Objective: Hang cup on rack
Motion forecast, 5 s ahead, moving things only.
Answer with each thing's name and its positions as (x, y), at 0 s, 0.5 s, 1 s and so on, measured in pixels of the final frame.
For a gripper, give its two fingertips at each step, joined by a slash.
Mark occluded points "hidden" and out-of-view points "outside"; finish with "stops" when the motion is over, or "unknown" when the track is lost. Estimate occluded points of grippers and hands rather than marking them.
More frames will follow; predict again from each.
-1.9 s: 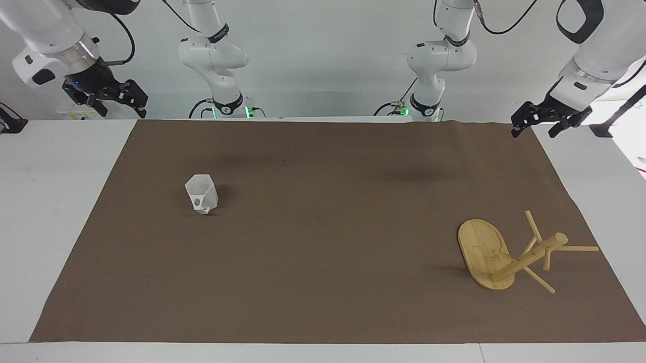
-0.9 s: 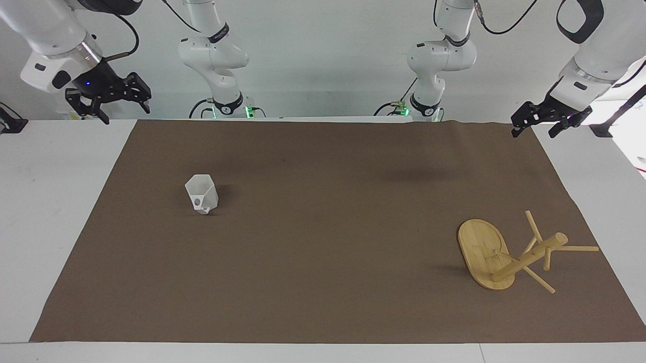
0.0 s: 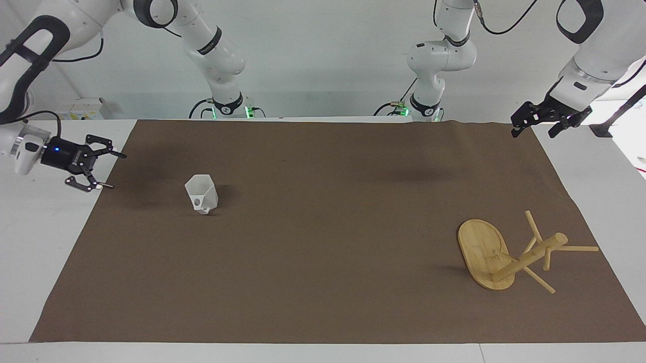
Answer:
white faceted cup: (202, 194) (202, 194) (202, 194) (202, 194) (202, 194) (202, 194) (216, 198) (271, 198) (344, 189) (371, 181) (370, 182)
robot's left gripper: (516, 134)/(551, 134) (516, 134)/(551, 134) (516, 134)/(551, 134) (516, 134)/(551, 134) (516, 134)/(551, 134) (516, 134)/(551, 134) (516, 134)/(551, 134) (516, 134)/(550, 134) (498, 137)/(533, 136) (435, 154)/(466, 148) (400, 161)/(428, 154)
robot's right gripper: (115, 187)/(127, 159) (155, 203)/(160, 178) (178, 204)/(183, 180) (194, 209)/(198, 186) (202, 208)/(205, 185) (210, 208)/(213, 186) (216, 207)/(219, 189) (276, 218)/(278, 197) (357, 206)/(358, 185) (378, 194)/(378, 173) (376, 196)/(376, 176)

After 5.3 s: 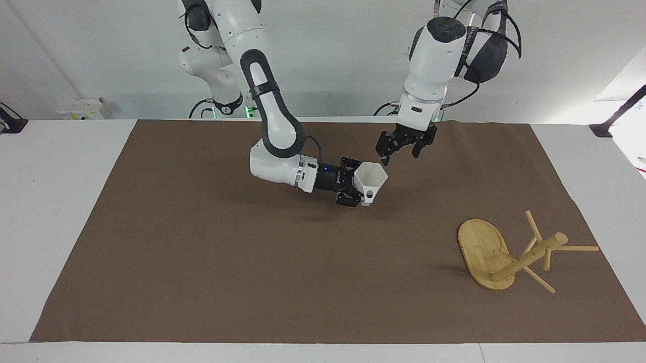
white faceted cup: (369, 184) (369, 184) (370, 184) (376, 187) (408, 201) (431, 216) (450, 230) (467, 247) (471, 256) (478, 257) (490, 258)
robot's left gripper: (386, 164)/(414, 157) (372, 183)/(397, 176) (378, 178)/(380, 178) (381, 179)/(382, 179) (424, 195)/(424, 194) (440, 208)/(440, 208) (452, 222)/(452, 222) (469, 240)/(469, 240) (472, 247)/(473, 247) (479, 248)/(480, 248) (489, 248)/(489, 247)
robot's right gripper: (375, 197)/(376, 177) (375, 198)/(375, 177) (375, 198)/(375, 177) (370, 202)/(372, 176) (310, 218)/(311, 191) (218, 213)/(221, 187) (168, 178)/(180, 149) (130, 145)/(157, 120) (125, 129)/(159, 116) (127, 120)/(161, 116) (127, 120)/(161, 115)

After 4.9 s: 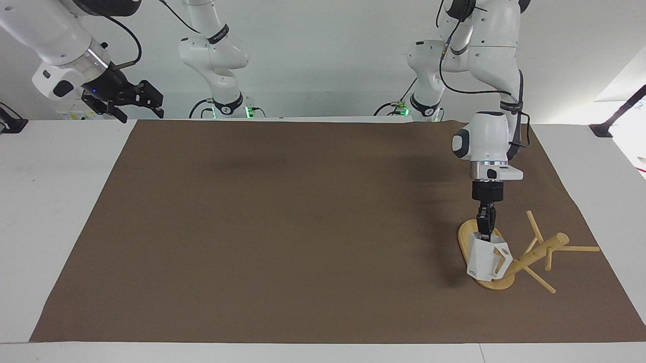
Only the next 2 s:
robot's left gripper: (488, 248)/(488, 247) (492, 248)/(494, 241) (502, 211)/(507, 196) (499, 164)/(524, 153) (519, 148)/(551, 145)
robot's right gripper: (127, 120)/(161, 115) (125, 119)/(159, 116) (121, 121)/(155, 120) (113, 120)/(148, 122) (111, 120)/(145, 122)

